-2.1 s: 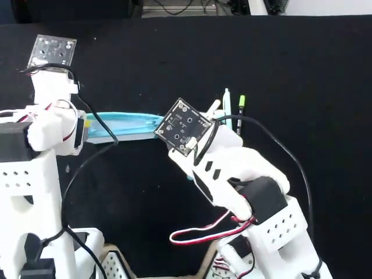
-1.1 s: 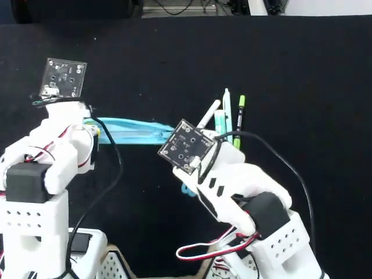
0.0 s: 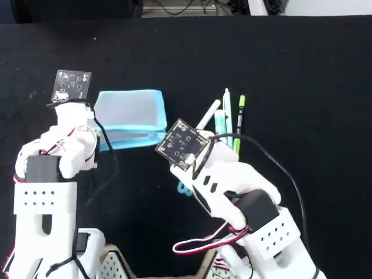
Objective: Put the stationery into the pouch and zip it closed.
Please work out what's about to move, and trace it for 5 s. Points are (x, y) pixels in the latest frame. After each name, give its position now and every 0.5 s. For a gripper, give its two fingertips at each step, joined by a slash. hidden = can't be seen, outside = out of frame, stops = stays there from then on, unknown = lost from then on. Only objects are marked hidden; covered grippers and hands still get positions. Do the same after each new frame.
green and white glue stick: (221, 131) (221, 131) (221, 131) (221, 131) (221, 131) (221, 131) (221, 131) (221, 131) (221, 128) (236, 128) (276, 134)
right gripper: (170, 141)/(173, 138) (170, 144)/(173, 140) (172, 150)/(181, 142) (173, 153)/(187, 140) (192, 143)/(208, 135) (212, 133)/(229, 129) (214, 129)/(232, 126) (213, 126)/(230, 124) (214, 123)/(228, 121) (229, 122)/(243, 122) (270, 127)/(283, 131)

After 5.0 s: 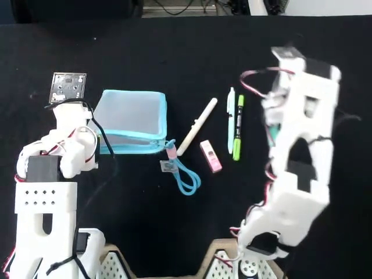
green and white glue stick: (276, 134) (302, 180) (295, 187) (294, 182) (295, 183) (298, 185) (298, 185) (298, 184) (294, 175) (278, 156) (233, 138)
right gripper: (270, 127)/(283, 131) (297, 170)/(309, 177) (290, 174)/(306, 183) (287, 171)/(303, 179) (289, 172)/(304, 180) (292, 175)/(307, 183) (292, 176)/(307, 184) (293, 175)/(306, 182) (289, 164)/(302, 170) (271, 142)/(285, 145) (224, 125)/(240, 122)

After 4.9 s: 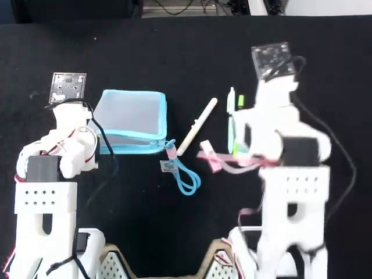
green and white glue stick: (244, 139) (191, 131) (145, 134) (129, 134) (131, 138) (131, 139) (129, 139) (125, 140) (117, 144) (116, 115) (117, 95)
right gripper: (235, 125)/(251, 124) (178, 124)/(199, 113) (132, 132)/(146, 118) (115, 134)/(127, 119) (121, 144)/(131, 129) (123, 146)/(132, 132) (123, 146)/(133, 132) (122, 149)/(131, 133) (115, 155)/(123, 137) (113, 161)/(120, 143) (149, 144)/(158, 130)

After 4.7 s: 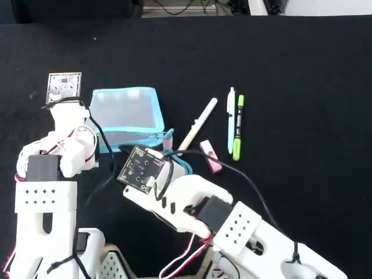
pink eraser: (211, 156) hidden hidden (211, 156) (211, 156) (211, 156) (212, 157) (212, 158) (214, 158) (220, 155) (266, 155)
right gripper: (113, 165)/(119, 147) (172, 130)/(184, 118) (196, 127)/(212, 119) (207, 135)/(226, 130) (202, 146)/(221, 141) (201, 150)/(219, 145) (201, 152)/(219, 147) (202, 153)/(218, 148) (205, 153)/(217, 149) (212, 149)/(224, 145) (260, 147)/(271, 148)

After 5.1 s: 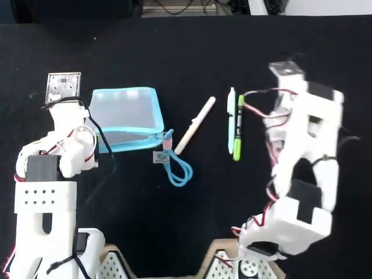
pink eraser: (277, 156) (284, 169) (287, 172) (288, 170) (286, 163) (286, 166) (286, 166) (282, 163) (267, 149) (229, 128) (198, 125)
right gripper: (271, 147)/(283, 149) (281, 158)/(292, 161) (283, 159)/(296, 164) (284, 159)/(296, 164) (281, 155)/(293, 159) (280, 162)/(292, 165) (279, 161)/(291, 165) (277, 155)/(289, 158) (261, 137)/(274, 139) (219, 118)/(233, 115) (186, 118)/(200, 112)

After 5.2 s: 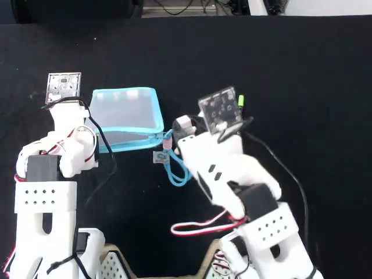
pink eraser: (187, 129) (174, 138) (165, 144) (155, 145) (147, 140) (141, 134) (128, 133) (131, 123) (134, 134) (138, 139) (142, 144)
right gripper: (175, 123)/(188, 116) (162, 131)/(174, 124) (153, 139)/(164, 130) (143, 142)/(154, 131) (136, 138)/(146, 127) (129, 132)/(140, 121) (117, 131)/(127, 120) (121, 120)/(131, 111) (124, 132)/(134, 122) (128, 139)/(138, 129) (133, 146)/(143, 135)

